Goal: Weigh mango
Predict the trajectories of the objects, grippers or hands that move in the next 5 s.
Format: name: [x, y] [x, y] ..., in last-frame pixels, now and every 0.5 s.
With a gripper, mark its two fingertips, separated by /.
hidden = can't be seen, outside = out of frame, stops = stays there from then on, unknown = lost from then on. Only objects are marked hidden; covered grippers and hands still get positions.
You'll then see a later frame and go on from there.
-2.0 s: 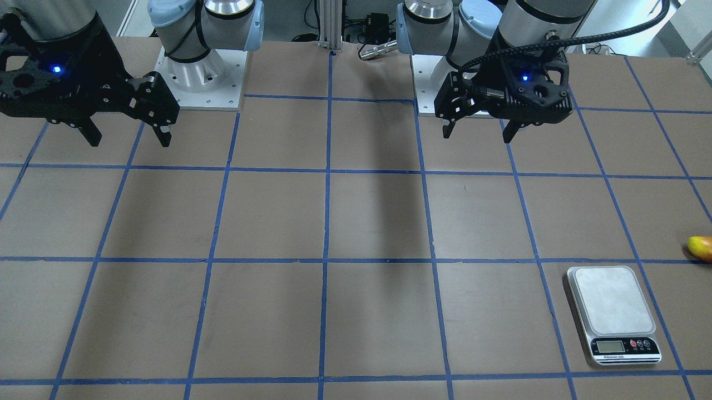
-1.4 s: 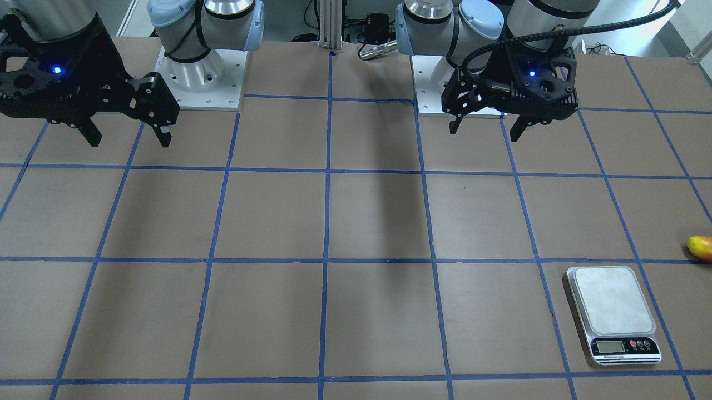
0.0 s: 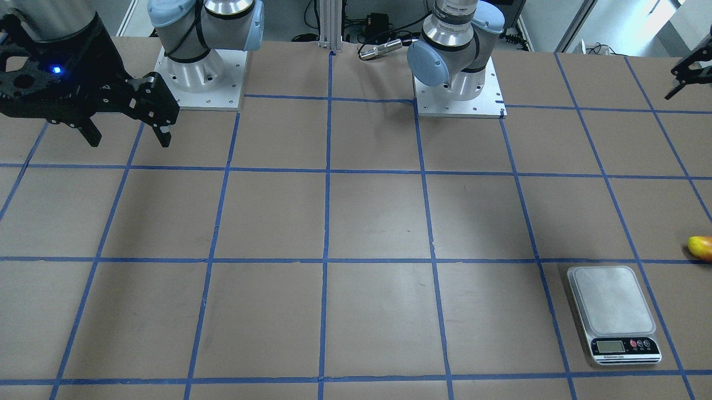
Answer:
robot's left gripper: outside/[670, 100] outside outside outside outside outside/[707, 230] outside/[700, 234] outside/[698, 237] [710, 267]/[698, 244] outside/[711, 241] outside

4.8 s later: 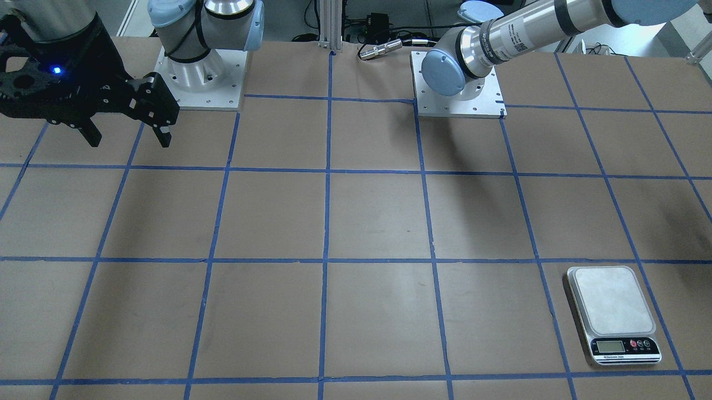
red-yellow mango: hidden [711, 258] [670, 277] [650, 287] [641, 293] [631, 298] stops
robot's left gripper: outside outside [668, 297]/[657, 271] [634, 313]/[622, 287] [625, 317]/[613, 291] [621, 319]/[609, 292] [634, 323]/[615, 283] [656, 298]/[633, 257] [679, 226]/[652, 183] [671, 166]/[639, 125] [648, 144]/[604, 108]

